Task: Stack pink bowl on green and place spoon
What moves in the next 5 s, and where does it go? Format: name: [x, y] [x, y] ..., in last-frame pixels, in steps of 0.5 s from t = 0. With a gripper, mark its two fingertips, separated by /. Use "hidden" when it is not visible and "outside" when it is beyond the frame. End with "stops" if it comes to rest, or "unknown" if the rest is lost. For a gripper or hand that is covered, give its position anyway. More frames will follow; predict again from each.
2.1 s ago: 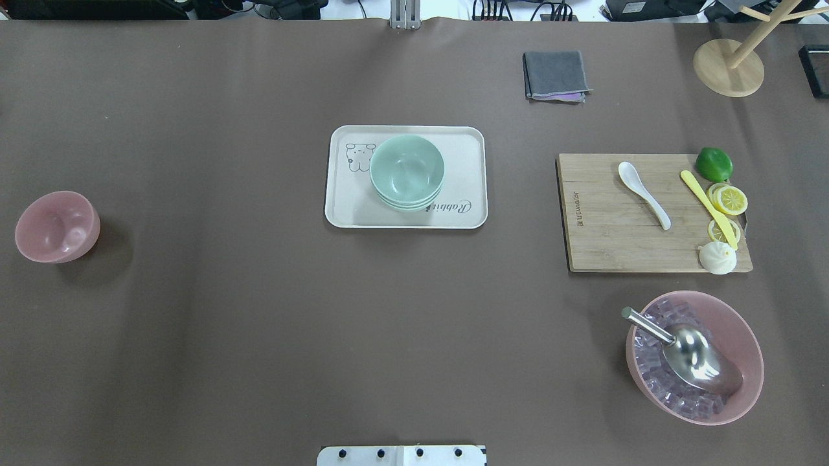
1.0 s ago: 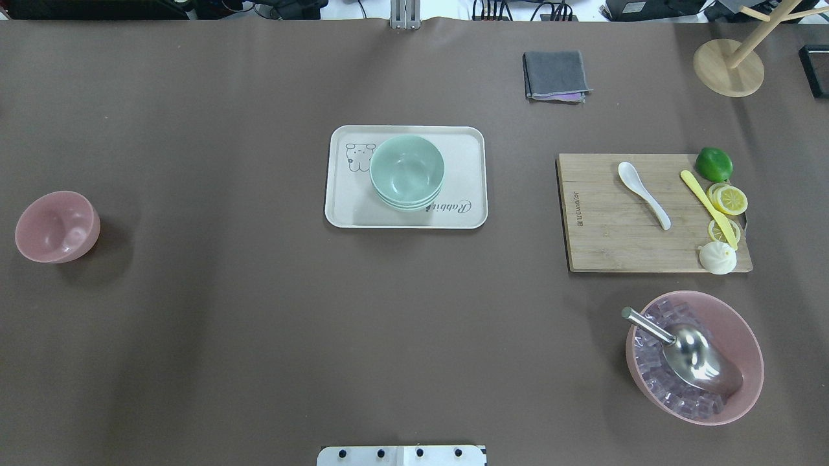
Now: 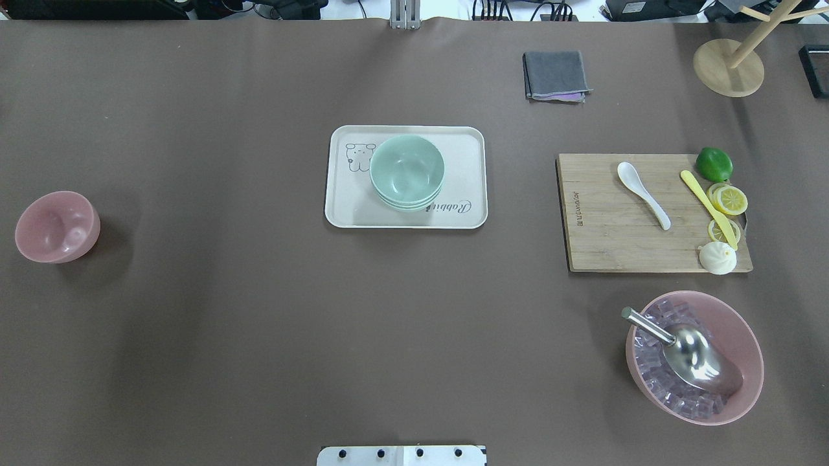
small pink bowl: [58, 227] [58, 227] [58, 227] [58, 227] [62, 222] [76, 209] [101, 195] [200, 148] [306, 141] [396, 145] [407, 156]
robot's left gripper: outside outside outside/[17, 180] [8, 191]/[44, 200] [26, 200]/[50, 208] [45, 205]/[46, 205] [74, 189]/[76, 189] [160, 145]/[162, 145] [309, 143]/[311, 142] [365, 148]/[367, 148] [368, 159]/[370, 158]
robot's right gripper: outside [824, 181]/outside [774, 190]/[826, 181] [771, 191]/[823, 181] [771, 191]/[823, 181] [770, 190]/[822, 180] [770, 190]/[822, 180] stops

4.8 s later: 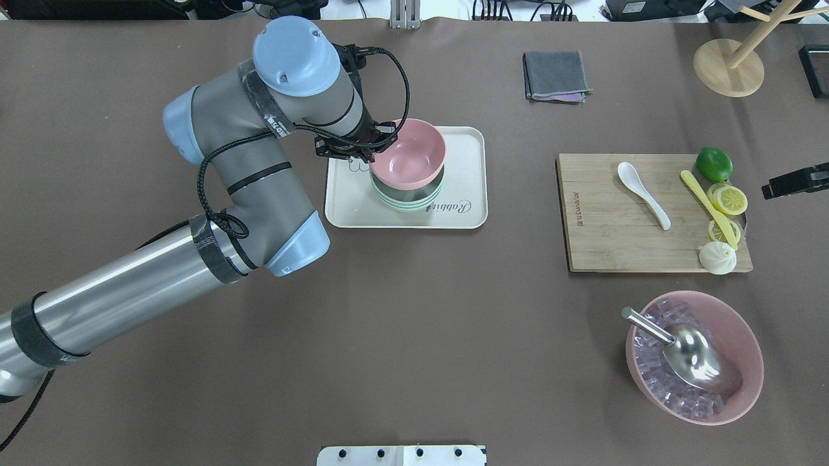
robot's left gripper: [368, 156]/[370, 156] [367, 161]/[369, 161] [370, 165]/[371, 165] [372, 166]/[374, 166] [373, 168]/[375, 168] [374, 168]/[376, 167] [345, 154]/[381, 149] [180, 131]/[234, 137] outside outside outside
robot's right gripper: [764, 191]/[816, 181] [764, 191]/[815, 180] [764, 191]/[815, 181] [764, 191]/[815, 181] [764, 190]/[815, 180] [764, 190]/[815, 180] [755, 185]/[806, 176] [695, 180]/[745, 176] [631, 180]/[680, 179] [614, 190]/[660, 181] [638, 212]/[678, 195]

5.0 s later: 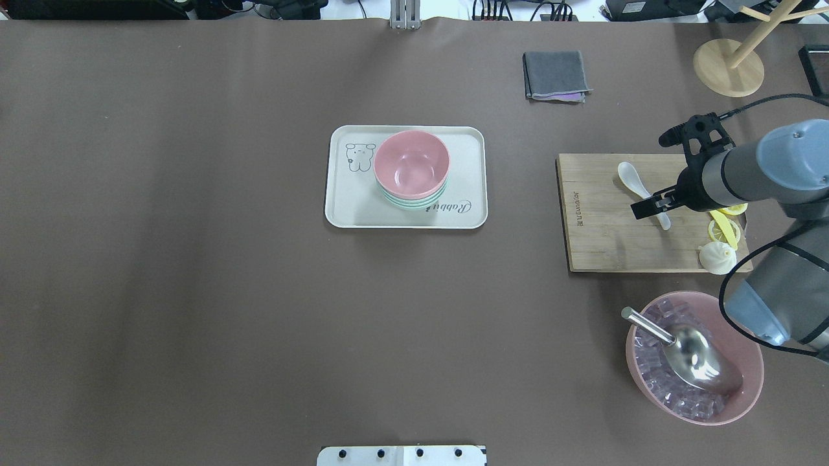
white soup spoon: [642, 192] [642, 192] [642, 192] [642, 192] [644, 191] [642, 192] [604, 169] [526, 134] [438, 149] hidden hidden
robot's right gripper: [637, 211]/[677, 194] [647, 214]/[668, 203] [650, 214]/[664, 207] [651, 215]/[664, 208] [652, 214]/[663, 209] [651, 214]/[659, 210] [615, 194]/[623, 191] [526, 159]/[537, 157] [433, 174]/[444, 174] [393, 195]/[404, 196] [407, 203]/[417, 204]

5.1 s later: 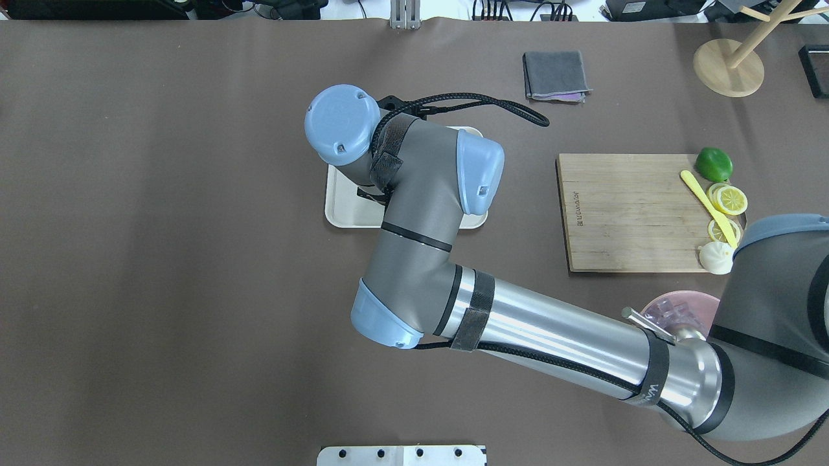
robot's right gripper: [408, 203]/[418, 204] [404, 198]/[428, 198] [401, 176]/[452, 172] [502, 131]/[555, 120] [664, 118]/[718, 100] outside outside outside outside outside outside

